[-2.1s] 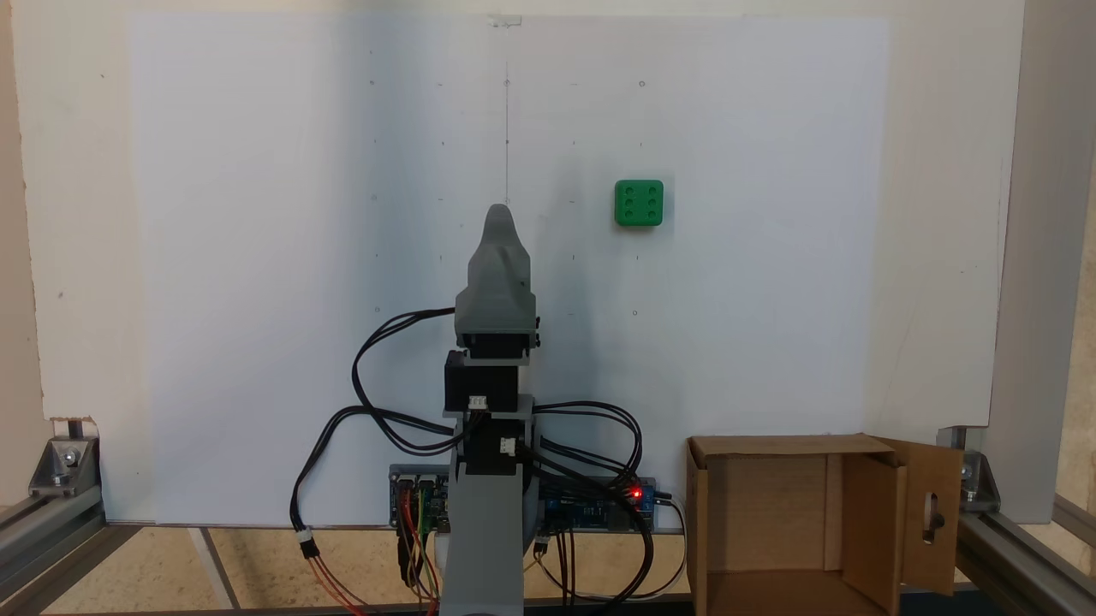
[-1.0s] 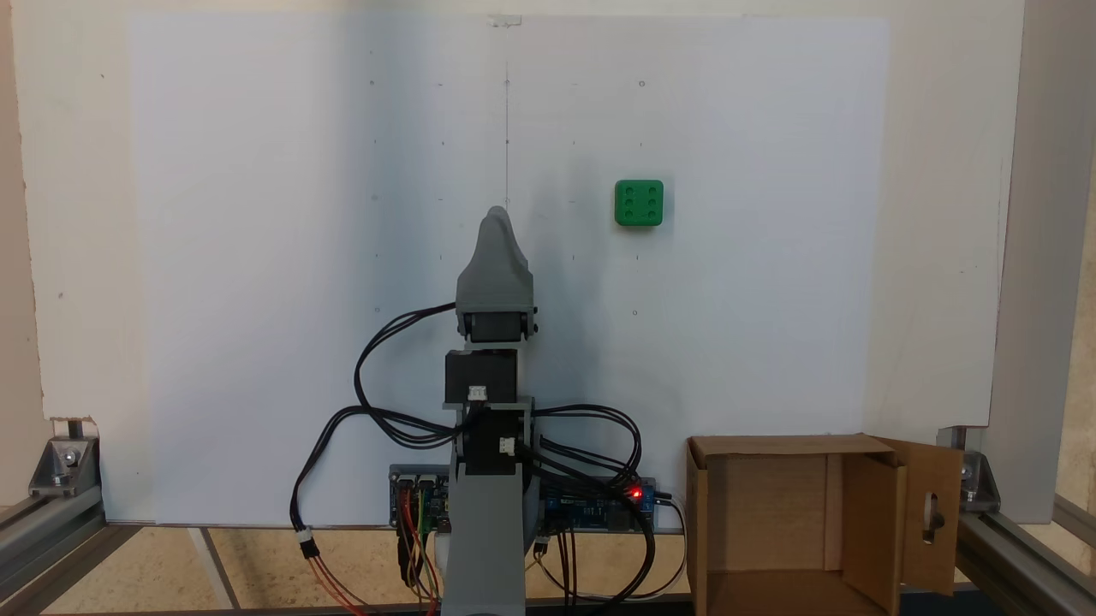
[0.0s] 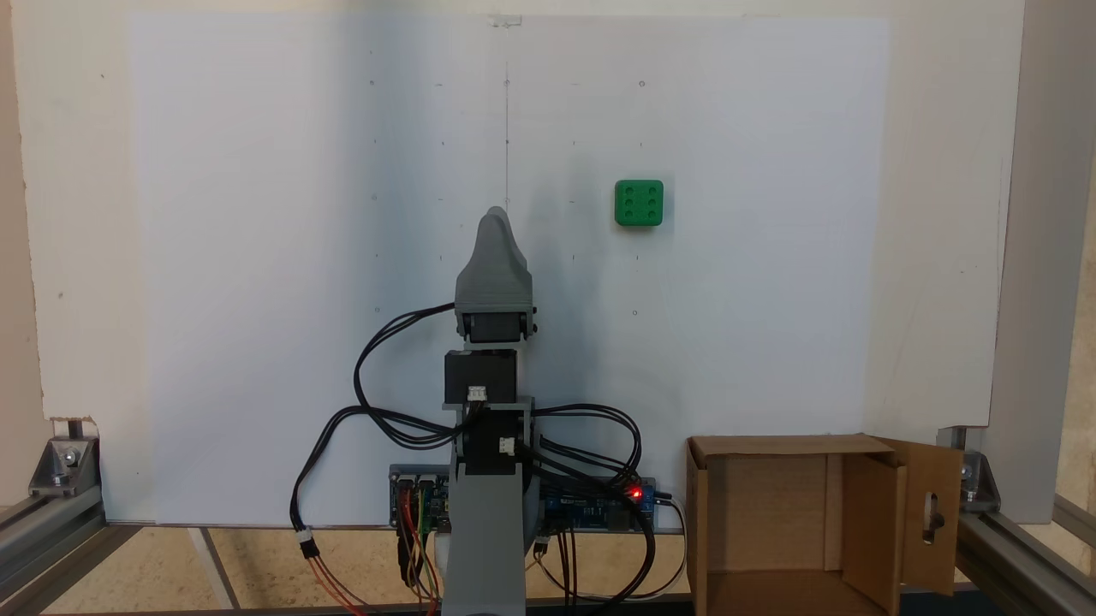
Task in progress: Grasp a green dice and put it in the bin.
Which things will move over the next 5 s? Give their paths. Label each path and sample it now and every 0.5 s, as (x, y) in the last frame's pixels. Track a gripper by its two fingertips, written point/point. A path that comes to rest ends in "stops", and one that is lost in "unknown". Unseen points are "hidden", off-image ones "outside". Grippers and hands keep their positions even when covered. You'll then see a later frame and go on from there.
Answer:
gripper: (489, 223)/(491, 221) (488, 197)/(490, 207) (527, 155)/(513, 198) (572, 223)/(541, 284) (651, 187)/(608, 253) (629, 169)/(615, 245) (655, 159)/(642, 233) (658, 145)/(647, 218) (657, 145)/(648, 216) (645, 153)/(641, 221) (645, 154)/(640, 222)

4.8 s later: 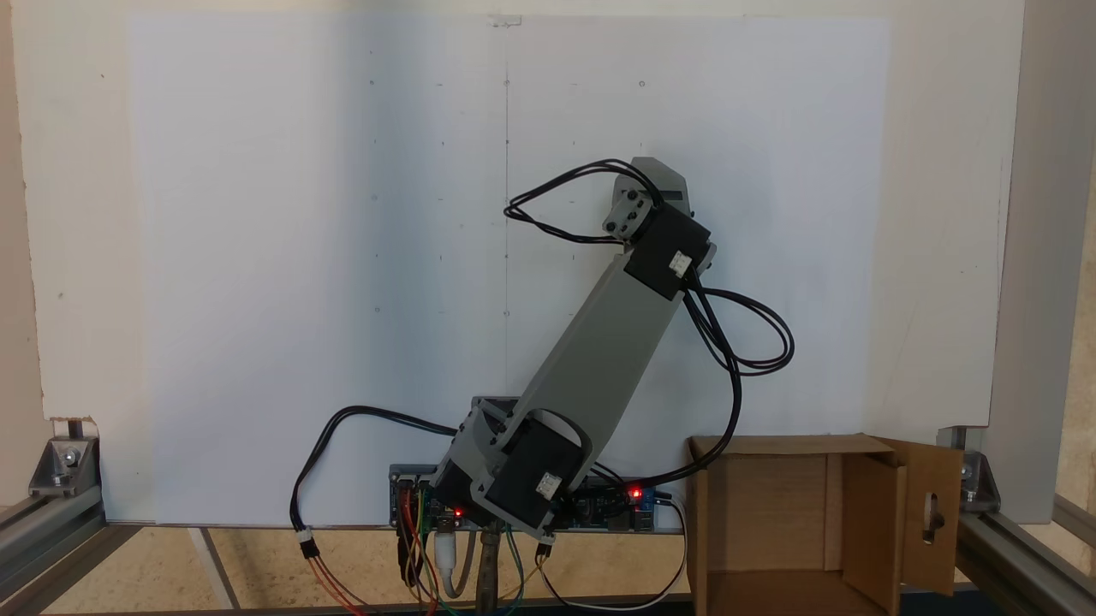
gripper: (646, 153)/(641, 222) (649, 148)/(644, 216) (647, 146)/(643, 212) (645, 147)/(641, 213) (647, 143)/(643, 208) (648, 141)/(644, 204) (647, 152)/(644, 204) (654, 150)/(650, 201) (648, 167)/(645, 200) (661, 167)/(643, 202) (822, 362)/(783, 374)

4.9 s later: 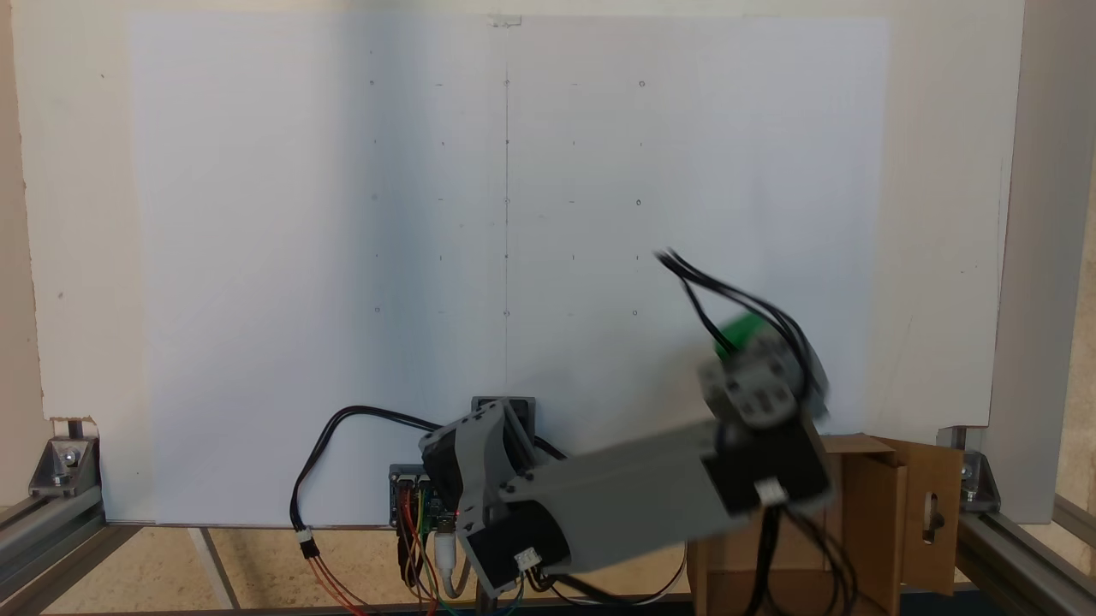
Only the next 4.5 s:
green dice: (745, 344) (784, 452) (807, 540) (776, 546) stops
gripper: (778, 311)/(743, 330) (851, 544)/(811, 541) (894, 565)/(831, 559) (1011, 478)/(914, 460) (667, 86)/(629, 153) (480, 106)/(484, 155) (494, 146)/(497, 166) (496, 204)/(499, 204) (493, 243)/(496, 222) (494, 244)/(497, 224)

